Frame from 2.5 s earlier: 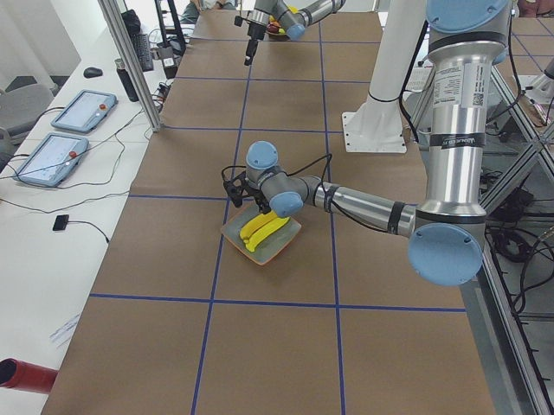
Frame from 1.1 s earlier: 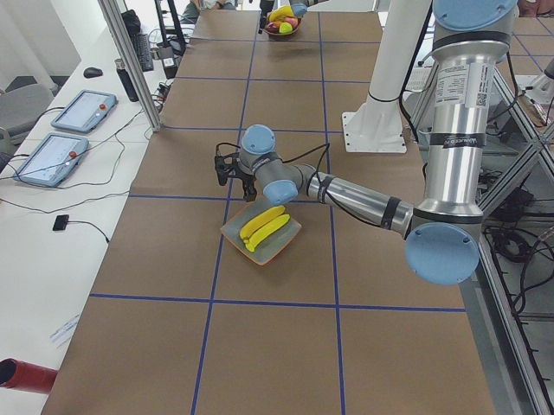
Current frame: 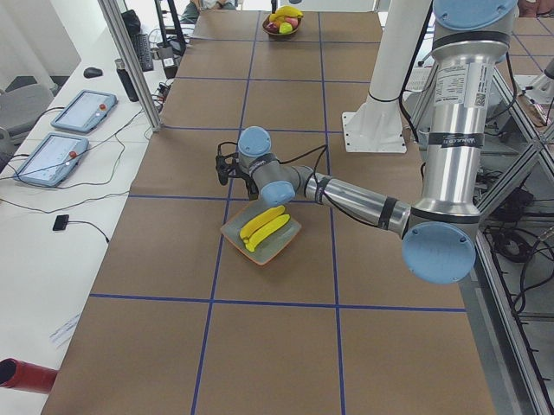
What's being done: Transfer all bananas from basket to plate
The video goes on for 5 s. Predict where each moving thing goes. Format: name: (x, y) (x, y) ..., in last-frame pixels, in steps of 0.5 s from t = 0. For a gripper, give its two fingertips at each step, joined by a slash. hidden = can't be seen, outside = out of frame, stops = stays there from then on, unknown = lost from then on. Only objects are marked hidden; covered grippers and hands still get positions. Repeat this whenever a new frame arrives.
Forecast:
yellow banana: (280, 13) (280, 13) (280, 13) (280, 13) (280, 13) (280, 13) (280, 13) (278, 12) (267, 13) (253, 15) (246, 32)
robot's left gripper: (250, 195)/(246, 172) (250, 195)/(246, 171) (250, 195)/(246, 171) (250, 195)/(246, 171) (250, 195)/(246, 171) (250, 194)/(246, 170) (250, 193)/(246, 169) (250, 193)/(246, 169) (250, 191)/(246, 167) (242, 178)/(236, 155) (240, 160)/(233, 137)
robot's right gripper: (272, 13)/(270, 1) (273, 15)/(271, 3) (277, 16)/(275, 4) (278, 16)/(276, 6) (279, 17)/(278, 7) (280, 18)/(279, 8) (280, 17)/(279, 9) (277, 15)/(277, 9) (269, 9)/(268, 3) (252, 14)/(252, 8) (238, 33)/(239, 28)

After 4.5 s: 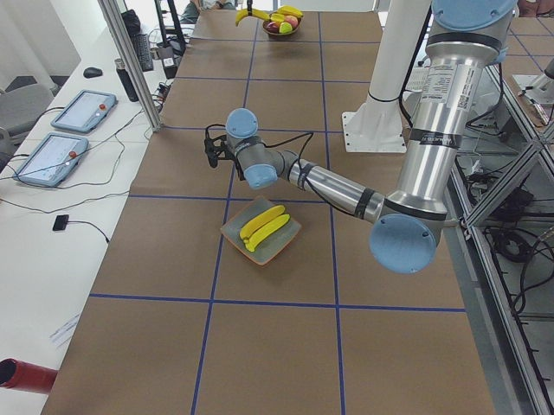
yellow banana: (252, 15) (245, 34) (239, 54) (242, 62) (248, 67) (255, 72) (264, 77) (267, 77) (269, 76) stops
robot's left gripper: (241, 177)/(235, 153) (241, 157)/(234, 135) (248, 137)/(240, 116) (257, 120)/(250, 99) (267, 102)/(263, 80) (273, 92)/(271, 69) (274, 89)/(274, 65) (277, 89)/(278, 66) (278, 89)/(280, 66) (278, 88)/(280, 67) (279, 83)/(280, 73)
robot's right gripper: (250, 15)/(251, 9) (237, 35)/(238, 31) (235, 55)/(237, 52) (238, 66)/(240, 66) (243, 72)/(243, 73) (254, 75)/(253, 78) (262, 77)/(261, 80) (264, 77)/(263, 80) (265, 76)/(265, 80) stops

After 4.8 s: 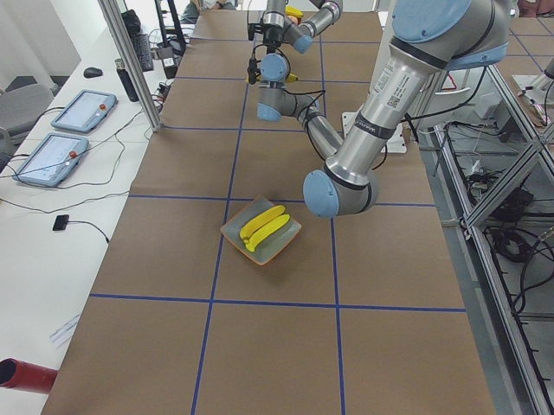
yellow banana: (273, 75) (273, 76) (273, 80) (269, 124) (265, 168) (259, 195) (256, 205) (256, 210) stops
robot's left gripper: (279, 86)/(280, 70) (279, 83)/(280, 73) (279, 90)/(280, 80) (278, 138)/(276, 128) (274, 184)/(270, 174) (268, 200)/(262, 191) (264, 204)/(258, 195) (264, 211)/(259, 202) (264, 215)/(259, 206) (264, 218)/(252, 197) (249, 203)/(238, 180)
robot's right gripper: (268, 75)/(267, 79) (268, 74)/(267, 78) (266, 65)/(264, 73) (256, 63)/(257, 70) (252, 65)/(254, 69) (254, 63)/(256, 67) (255, 62)/(257, 66) (255, 62)/(257, 66) (256, 59)/(257, 64) stops

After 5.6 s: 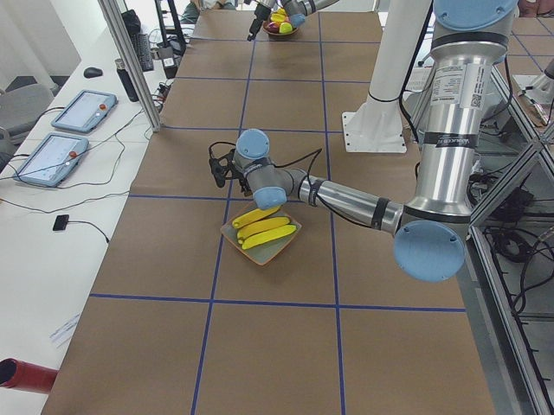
robot's left gripper: (243, 191)/(234, 167) (241, 195)/(235, 171) (227, 224)/(226, 199) (226, 238)/(227, 213) stops
robot's right gripper: (248, 42)/(251, 41) (250, 30)/(254, 26) (262, 22)/(264, 15) (273, 13)/(274, 3) (284, 10)/outside (281, 7)/outside (283, 8)/outside (284, 11)/(289, 0) (284, 15)/(288, 4) (285, 15)/(289, 5) (283, 13)/(285, 8)

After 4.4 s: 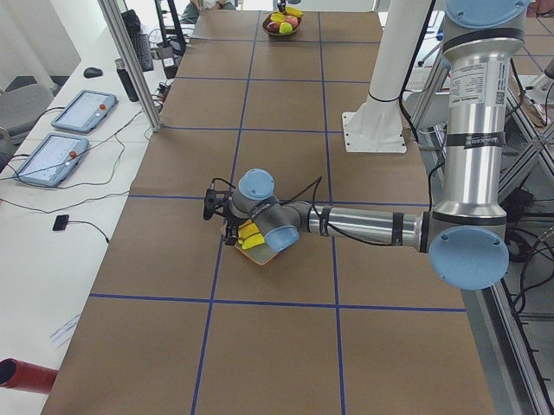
curved yellow banana: (291, 12) (283, 9) (275, 5) (264, 7) (252, 18) (245, 35) (238, 52) (239, 57) (242, 62) (254, 60) (259, 55)
robot's left gripper: (225, 239)/(228, 214) (225, 238)/(228, 212) (226, 238)/(229, 212) (225, 229)/(225, 203) (220, 203)/(217, 179) (224, 169)/(218, 147) (237, 135)/(228, 115) (251, 110)/(241, 91) (265, 94)/(254, 75) (270, 85)/(260, 64) (275, 74)/(266, 51)
robot's right gripper: (285, 15)/(289, 5) (284, 13)/(286, 8) (276, 11)/(278, 5) (261, 6)/(263, 2) (246, 17)/(249, 14) (236, 35)/(241, 34) (234, 52)/(238, 52) (236, 60)/(241, 62) (246, 62)/(249, 66) (256, 58)/(258, 65) (261, 49)/(263, 57)

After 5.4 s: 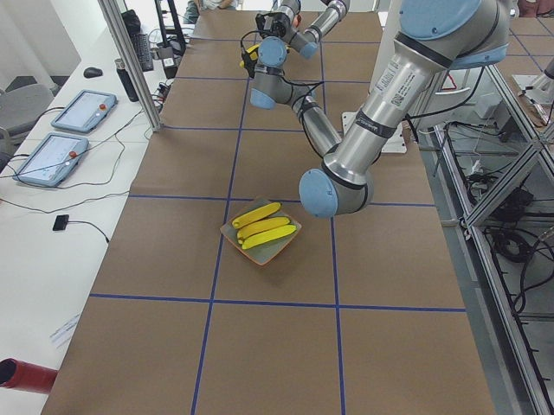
curved yellow banana: (263, 52) (268, 50) (273, 47) (277, 46) (277, 47) (277, 47) (270, 63) (260, 84) (253, 110) (254, 149) (255, 174)
robot's left gripper: (278, 67)/(269, 44) (279, 65)/(271, 41) (282, 61)/(274, 37) (288, 59)/(280, 35) (290, 56)/(283, 34) (290, 50)/(286, 38) (290, 50)/(287, 39) (286, 59)/(283, 48) (265, 105)/(260, 95) (269, 152)/(264, 142) (272, 187)/(267, 177)
robot's right gripper: (265, 46)/(268, 56) (270, 43)/(272, 53) (274, 42)/(276, 52) (275, 40)/(276, 51) (275, 40)/(277, 51) (276, 40)/(277, 51) (276, 34)/(279, 54) (275, 32)/(278, 55) (272, 47)/(273, 66) (266, 60)/(265, 74) (260, 62)/(259, 70)

